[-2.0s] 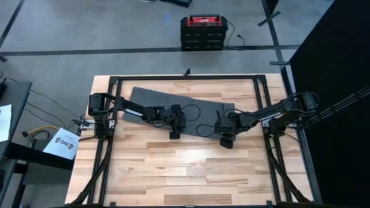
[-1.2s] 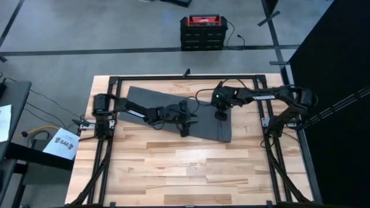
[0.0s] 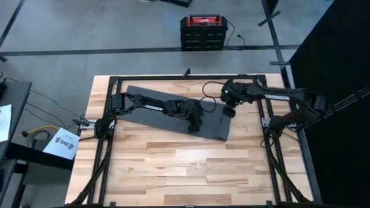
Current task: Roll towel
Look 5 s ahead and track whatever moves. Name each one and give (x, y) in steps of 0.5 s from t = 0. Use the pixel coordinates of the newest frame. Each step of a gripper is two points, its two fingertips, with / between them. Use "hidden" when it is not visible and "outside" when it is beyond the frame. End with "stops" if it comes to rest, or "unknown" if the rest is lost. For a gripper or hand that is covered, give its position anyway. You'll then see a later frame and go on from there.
left gripper: (200, 121)/(201, 115) (206, 127)/(207, 121) (209, 132)/(210, 126) stops
right gripper: (226, 105)/(226, 102) (227, 131)/(227, 127) (225, 137)/(225, 133) (221, 138)/(221, 134) (219, 136)/(219, 133) (219, 135)/(219, 132) stops

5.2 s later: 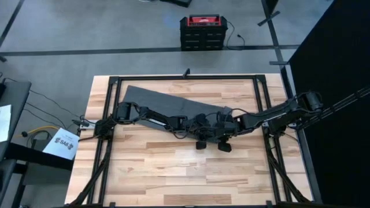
left gripper: (210, 134)/(212, 128) (210, 134)/(211, 128) (209, 133)/(210, 128) (210, 133)/(211, 128) (210, 133)/(211, 128) (211, 131)/(212, 125) (217, 121)/(216, 115) (214, 113)/(213, 108) stops
right gripper: (216, 136)/(216, 132) (216, 135)/(216, 131) (216, 136)/(216, 132) (217, 137)/(218, 133) (222, 131)/(222, 127) (226, 121)/(226, 117) (227, 110)/(227, 106) stops

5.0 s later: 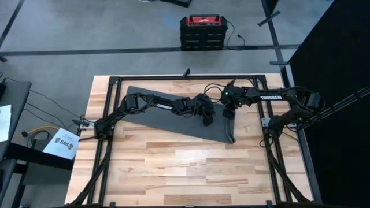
left gripper: (214, 113)/(213, 108) (214, 113)/(213, 108) (214, 113)/(213, 108) (214, 113)/(213, 108) (216, 118)/(215, 112) (217, 122)/(217, 116) (217, 127)/(217, 121) (212, 133)/(213, 128) stops
right gripper: (225, 108)/(225, 105) (228, 105)/(228, 102) (231, 109)/(231, 106) (231, 109)/(231, 106) (233, 112)/(233, 109) (235, 115)/(234, 112) (236, 121)/(235, 117) (234, 134)/(234, 130) (229, 133)/(229, 130) (224, 131)/(224, 128) (223, 129)/(223, 126)

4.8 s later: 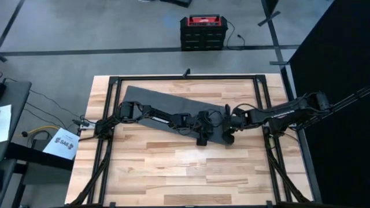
right gripper: (223, 130)/(223, 127) (224, 130)/(224, 127) (227, 139)/(227, 135) (227, 140)/(226, 136) (226, 140)/(225, 136) (223, 139)/(223, 136) (221, 139)/(221, 136) (220, 138)/(220, 135) (218, 138)/(219, 134) (218, 136)/(218, 132) (219, 130)/(219, 127)

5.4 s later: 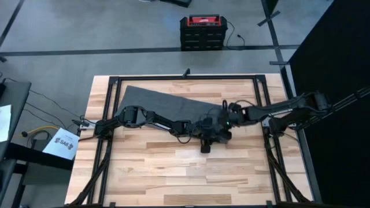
left gripper: (219, 140)/(219, 134) (219, 140)/(220, 134) (219, 139)/(220, 134) (219, 139)/(220, 133) (219, 139)/(220, 133) (219, 139)/(220, 133) (219, 139)/(220, 133) (219, 139)/(220, 133) (216, 136)/(216, 130) (210, 130)/(210, 124) (201, 127)/(201, 121)
right gripper: (220, 126)/(220, 122) (219, 113)/(219, 109) (222, 109)/(222, 106) (225, 107)/(225, 104) (226, 109)/(226, 106) (227, 113)/(227, 109) (226, 120)/(226, 116) (224, 124)/(224, 121) (225, 126)/(225, 122) (227, 126)/(228, 123) (229, 128)/(229, 125)

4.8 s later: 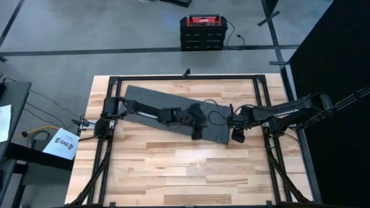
dark gray towel: (175, 114) (175, 117) (173, 123) (172, 128) stops
left gripper: (207, 127)/(207, 121) (197, 134)/(198, 128) (194, 144)/(196, 138) (203, 150)/(205, 143) (213, 153)/(216, 147) stops
right gripper: (228, 126)/(229, 123) (229, 132)/(230, 129) (231, 146)/(232, 142) (229, 160)/(231, 155) (222, 161)/(225, 156) (220, 160)/(222, 155) (219, 158)/(221, 154) (220, 157)/(222, 153) (222, 160)/(224, 155) (218, 159)/(220, 155) (215, 157)/(217, 154)

